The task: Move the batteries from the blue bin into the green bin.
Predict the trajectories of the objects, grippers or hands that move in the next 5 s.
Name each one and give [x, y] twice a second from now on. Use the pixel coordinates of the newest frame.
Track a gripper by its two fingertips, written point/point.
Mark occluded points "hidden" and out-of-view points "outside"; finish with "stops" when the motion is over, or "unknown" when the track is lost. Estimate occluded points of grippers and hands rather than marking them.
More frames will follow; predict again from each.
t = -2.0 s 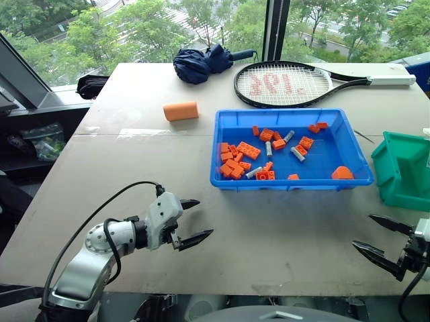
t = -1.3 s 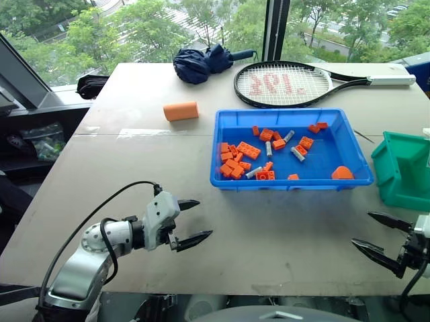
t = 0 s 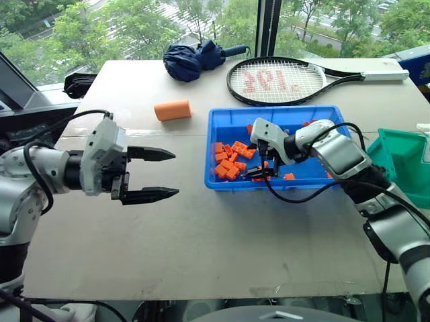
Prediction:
grey battery: [249, 173] [247, 173] [241, 173] [298, 138] [381, 132] [426, 151] hidden hidden hidden hidden hidden
grey battery: hidden hidden hidden [267, 148] [268, 147] [265, 147] [265, 147] [265, 147] [264, 147] [261, 146] [258, 146]
left gripper: [176, 156]/[179, 191] [177, 152]/[181, 187] [179, 152]/[183, 187] [206, 132]/[212, 168] [240, 113]/[248, 148] [263, 102]/[271, 138] [240, 111]/[248, 145] [217, 120]/[225, 152] [208, 120]/[218, 151] [204, 119]/[214, 150] [200, 118]/[211, 149]
right gripper: [241, 176]/[247, 148] [247, 178]/[251, 162] [243, 176]/[244, 170] [298, 144]/[301, 138] [377, 138]/[383, 132] [424, 157]/[429, 150] [369, 149]/[383, 137] [314, 142]/[338, 124] [287, 149]/[306, 132] [270, 150]/[285, 135] [253, 152]/[264, 138]

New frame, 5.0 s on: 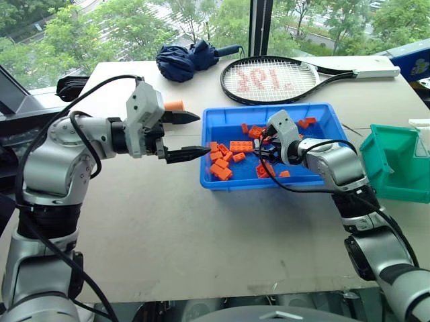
grey battery: [258, 146] [258, 146] [261, 143] [338, 119] [409, 150] [406, 176] hidden [407, 187] hidden [406, 187] [403, 186]
grey battery: hidden hidden hidden [293, 151] [291, 151] [291, 151] [294, 152] [290, 152] [273, 151] stops
left gripper: [200, 118]/[211, 149] [199, 118]/[210, 149] [199, 117]/[210, 148] [231, 114]/[239, 147] [255, 115]/[262, 150] [242, 117]/[250, 151] [216, 115]/[225, 148] [209, 116]/[219, 148] stops
right gripper: [253, 152]/[264, 138] [254, 150]/[262, 142] [259, 146]/[263, 141] [334, 123]/[341, 118] [397, 148]/[406, 142] [352, 139]/[375, 129] [290, 158]/[313, 143] [284, 158]/[298, 144] [293, 153]/[298, 148] [267, 153]/[280, 141] [269, 153]/[276, 147]

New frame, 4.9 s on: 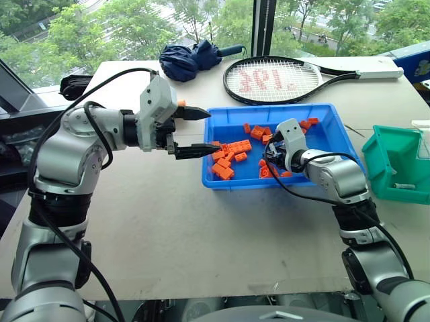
grey battery: [272, 150] [275, 149] [359, 147] [408, 152] [396, 158] stops
left gripper: [211, 115]/[221, 148] [211, 115]/[221, 148] [248, 108]/[256, 144] [268, 102]/[274, 139] [247, 109]/[254, 144] [229, 110]/[239, 143] [212, 110]/[224, 142] stops
right gripper: [268, 154]/[275, 148] [272, 151]/[277, 146] [355, 151]/[361, 146] [399, 151]/[410, 144] [363, 135]/[386, 127] [316, 134]/[335, 127] [269, 133]/[284, 127] [273, 133]/[284, 127] [268, 137]/[283, 129] [271, 134]/[283, 129] [272, 132]/[284, 126]

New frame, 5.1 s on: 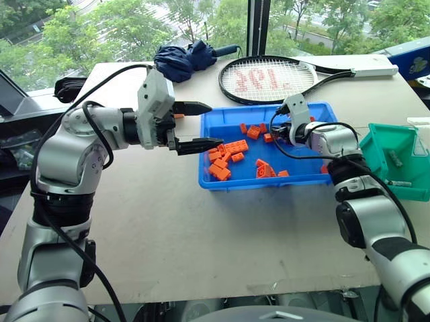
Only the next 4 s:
grey battery: [399, 183] [400, 183] [399, 183] [399, 183] [400, 183] [408, 188] stops
grey battery: [395, 158] [396, 158] [395, 158] [395, 158] [396, 158] [406, 163] stops
grey battery: [278, 132] [281, 131] [280, 138] [281, 137] [283, 133] [371, 113] [419, 150] [399, 176] [400, 177]
left gripper: [213, 109]/[224, 140] [214, 108]/[224, 140] [213, 107]/[224, 140] [213, 109]/[224, 141] [213, 113]/[223, 144] [237, 110]/[245, 144] [279, 93]/[283, 131] [273, 95]/[278, 131] [202, 142]/[214, 170]
right gripper: [271, 131]/[284, 125] [274, 131]/[286, 125] [273, 143]/[289, 131] [275, 142]/[290, 132] [280, 136]/[285, 131] [365, 119]/[374, 113] [413, 158]/[420, 151] [404, 150]/[426, 142] [350, 207]/[371, 187]

